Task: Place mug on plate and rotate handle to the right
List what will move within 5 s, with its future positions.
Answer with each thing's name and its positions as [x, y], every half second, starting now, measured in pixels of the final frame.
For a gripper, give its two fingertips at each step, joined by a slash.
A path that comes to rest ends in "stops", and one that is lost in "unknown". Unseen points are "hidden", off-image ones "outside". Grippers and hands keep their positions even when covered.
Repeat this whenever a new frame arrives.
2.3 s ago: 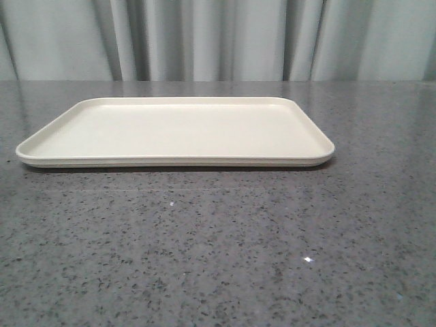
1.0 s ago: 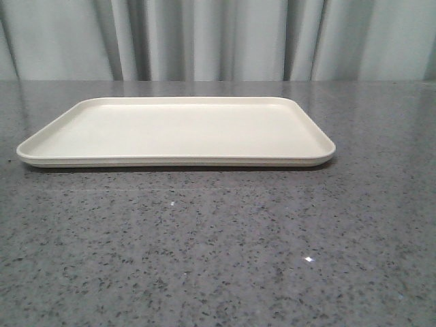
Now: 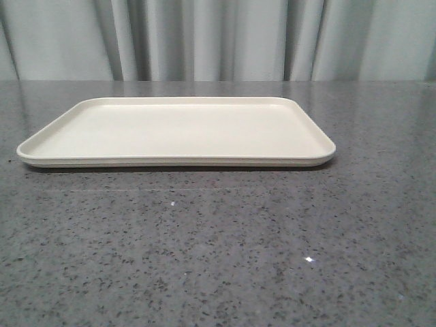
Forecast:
white smiley mug with black handle: hidden hidden hidden hidden hidden hidden [175, 27] [181, 74] [187, 88] [187, 92] [187, 95]
left gripper: outside outside outside outside outside outside outside [162, 42]/[150, 38] [168, 57]/[156, 52] [172, 57]/[155, 52] [176, 57]/[154, 52]

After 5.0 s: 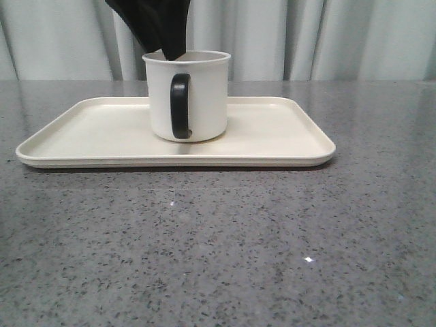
right gripper: outside outside outside outside outside outside outside [213, 25]/[230, 31] [218, 27]/[235, 32] [218, 43]/[236, 48] outside

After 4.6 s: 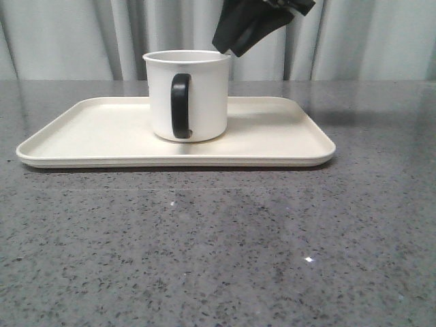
white smiley mug with black handle: [187, 95] hidden hidden hidden hidden [217, 12] [213, 33] [209, 48] [211, 55] [210, 63] [208, 66]
right gripper: [218, 49]/[236, 53] outside outside outside outside outside outside [201, 15]/[207, 11] [202, 24]/[208, 19] [201, 33]/[207, 28] [198, 36]/[204, 31]

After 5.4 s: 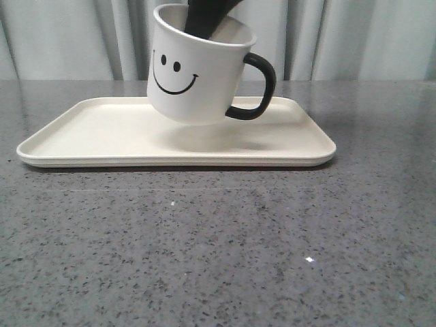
white smiley mug with black handle: [206, 67] [208, 79] [211, 91] [208, 92] [207, 98] [206, 99] [203, 99] [200, 100] [197, 102] [193, 101] [190, 100]
right gripper: [195, 37]/[201, 31] [196, 50]/[202, 44] [197, 63]/[203, 57] [193, 64]/[199, 57] [192, 71]/[198, 64] [191, 72]/[198, 65] [189, 72]/[195, 65] [187, 72]/[193, 65] [182, 73]/[189, 66] [175, 71]/[183, 64] [168, 68]/[176, 61]

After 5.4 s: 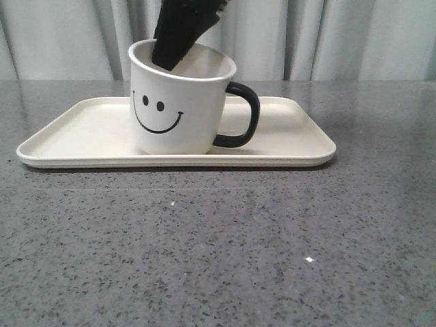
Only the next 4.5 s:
white smiley mug with black handle: [187, 99] [180, 98] [173, 98] [167, 98] [177, 93] [171, 103] [169, 106] stops
right gripper: [161, 66]/[170, 59] [153, 60]/[163, 53] [145, 55]/[156, 48] [139, 51]/[150, 45] [136, 30]/[149, 24] outside outside outside outside outside

